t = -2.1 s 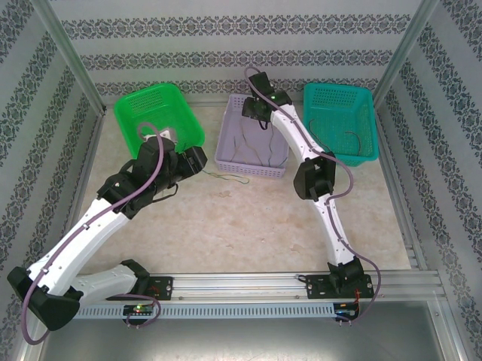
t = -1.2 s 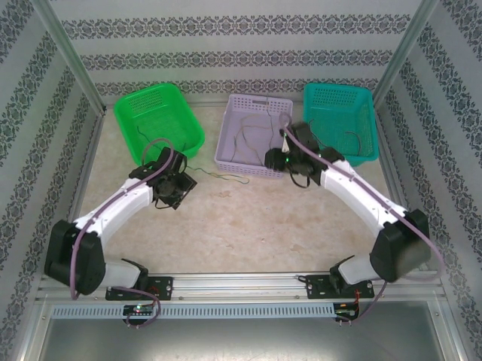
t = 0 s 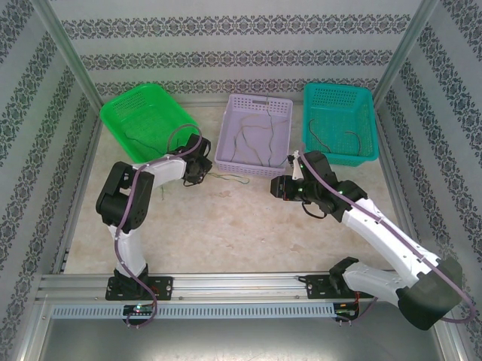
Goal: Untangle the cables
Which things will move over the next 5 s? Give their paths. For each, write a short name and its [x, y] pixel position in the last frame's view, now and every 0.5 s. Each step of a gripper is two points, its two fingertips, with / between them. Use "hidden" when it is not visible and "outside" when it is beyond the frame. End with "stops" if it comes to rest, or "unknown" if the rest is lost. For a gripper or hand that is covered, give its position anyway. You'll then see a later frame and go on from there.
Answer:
yellow-green twisted cable: [205, 174] [205, 178] [219, 176] [227, 170] [227, 170] [229, 168] [234, 160] [240, 146] [242, 136] [250, 130] [262, 127]
robot's left gripper: [201, 175]/[205, 169] [202, 176]/[202, 176] [204, 169]/[204, 169] [221, 159]/[221, 159] [222, 157]/[222, 157] [223, 157]/[223, 157] [220, 156]/[226, 153] [214, 138]/[223, 132] [234, 146]/[242, 140] [237, 141]/[242, 137] [239, 141]/[239, 141]
robot's right gripper: [272, 186]/[280, 187] [270, 188]/[278, 189] [251, 178]/[260, 177] [229, 177]/[234, 174] [227, 175]/[231, 173] [230, 170]/[234, 169] [232, 168]/[232, 168] [247, 145]/[247, 146] stops

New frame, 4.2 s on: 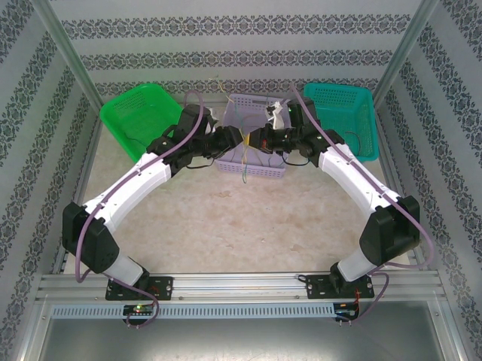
yellow-green twisted cable: [242, 132] [255, 129] [267, 126] [279, 123] [282, 113] [281, 107] [274, 118] [272, 128] [270, 137] [270, 142] [269, 142]
lilac plastic basket: [255, 135] [255, 135] [255, 135] [255, 135] [255, 135] [255, 135] [255, 136] [257, 138] [259, 141] stops
robot's left gripper: [235, 143]/[242, 139] [241, 139]/[242, 138] [233, 139]/[233, 139] [212, 168]/[212, 168] [217, 173]/[218, 170] [207, 151]/[216, 138] [207, 171]/[213, 165] [208, 169]/[214, 163] [208, 169]/[214, 163] [205, 167]/[211, 161] [202, 168]/[208, 161]
robot's right gripper: [246, 143]/[246, 143] [245, 144]/[246, 145] [254, 140]/[254, 140] [282, 120]/[282, 120] [284, 117]/[285, 117] [289, 94]/[289, 94] [275, 115]/[276, 115] [270, 130]/[271, 130] [275, 137]/[275, 137] [276, 143]/[276, 143] [270, 145]/[278, 143]

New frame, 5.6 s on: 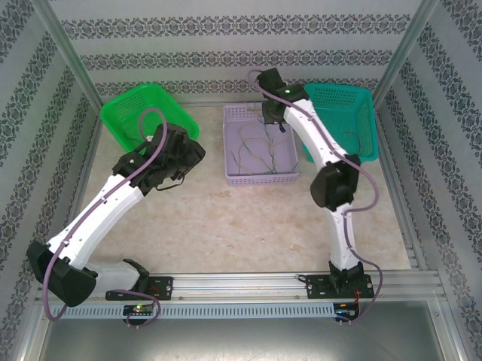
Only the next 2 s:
robot's left gripper: [188, 163]/[199, 153] [136, 183]/[162, 165] [125, 196]/[153, 191] [134, 175]/[160, 172] [137, 173]/[162, 171]
robot's right gripper: [275, 117]/[288, 116] [318, 135]/[349, 143] [329, 181]/[356, 186] [315, 169]/[340, 171] [315, 163]/[341, 165]

